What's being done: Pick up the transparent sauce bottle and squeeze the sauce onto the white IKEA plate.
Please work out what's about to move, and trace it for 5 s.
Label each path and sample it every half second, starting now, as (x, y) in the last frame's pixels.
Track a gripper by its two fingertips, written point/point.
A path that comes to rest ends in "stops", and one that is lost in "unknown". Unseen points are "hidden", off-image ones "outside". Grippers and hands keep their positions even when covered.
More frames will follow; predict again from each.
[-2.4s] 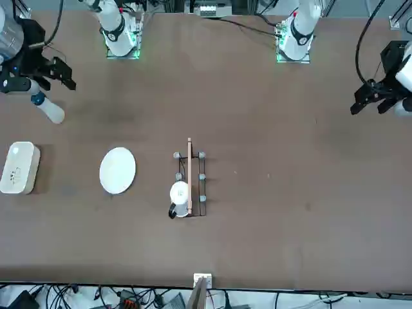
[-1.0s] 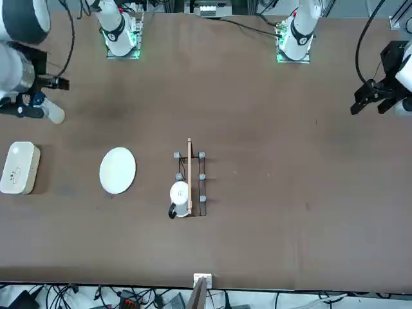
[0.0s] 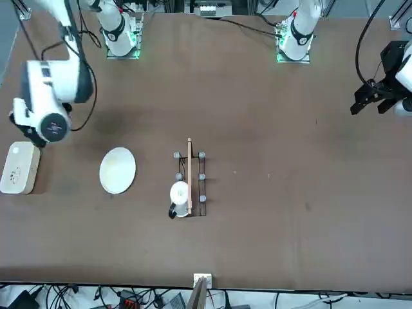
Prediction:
transparent sauce bottle with blue cap: hidden (49, 109) (49, 109) (49, 109) (49, 108) (50, 108) (48, 111) (46, 127) (68, 140) (98, 149) (122, 153)
left gripper: (68, 107)/(49, 120) (58, 98)/(45, 115) (54, 97)/(44, 116) (50, 97)/(40, 116) (51, 95)/(40, 113) (49, 95)/(37, 111) (50, 100)/(39, 113) (49, 118)/(37, 130) (68, 130)/(61, 145) (96, 141)/(93, 158) (117, 146)/(120, 162)

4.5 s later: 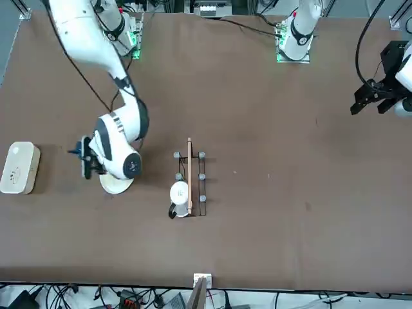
transparent sauce bottle with blue cap: (98, 149) (122, 153) (134, 152) (138, 150) (137, 149) (131, 150) (123, 148) (121, 142) (126, 136) (128, 140) (128, 147)
left gripper: (96, 141)/(93, 158) (117, 146)/(120, 162) (128, 147)/(134, 161) (131, 146)/(139, 159) (129, 146)/(139, 158) (124, 147)/(135, 158) (114, 145)/(126, 156) (112, 141)/(125, 150) (118, 135)/(130, 144) (120, 138)/(132, 148) (120, 145)/(132, 156)

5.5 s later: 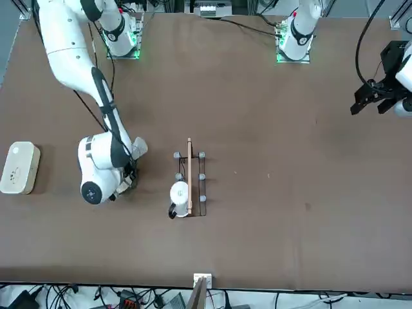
transparent sauce bottle with blue cap: (128, 154) (126, 164) (117, 165) (101, 158) (86, 151) (63, 133) (44, 112) (43, 107) (46, 108) stops
left gripper: (120, 151)/(131, 163) (119, 158)/(127, 172) (112, 157)/(117, 173) (98, 149)/(99, 165) (84, 141)/(80, 158) (63, 122)/(56, 139) (46, 101)/(37, 118) (46, 96)/(35, 111) (48, 97)/(36, 111) (49, 97)/(37, 114) (48, 97)/(37, 116)

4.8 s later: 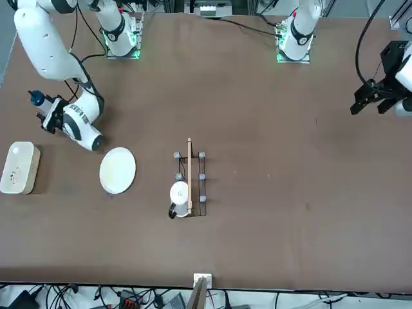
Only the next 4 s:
left gripper: (49, 97)/(37, 115) (48, 97)/(37, 116) (52, 97)/(42, 115) (60, 107)/(48, 122) (68, 121)/(53, 131) (75, 130)/(57, 135) (76, 124)/(57, 127) (78, 118)/(57, 118) (79, 115)/(57, 114)

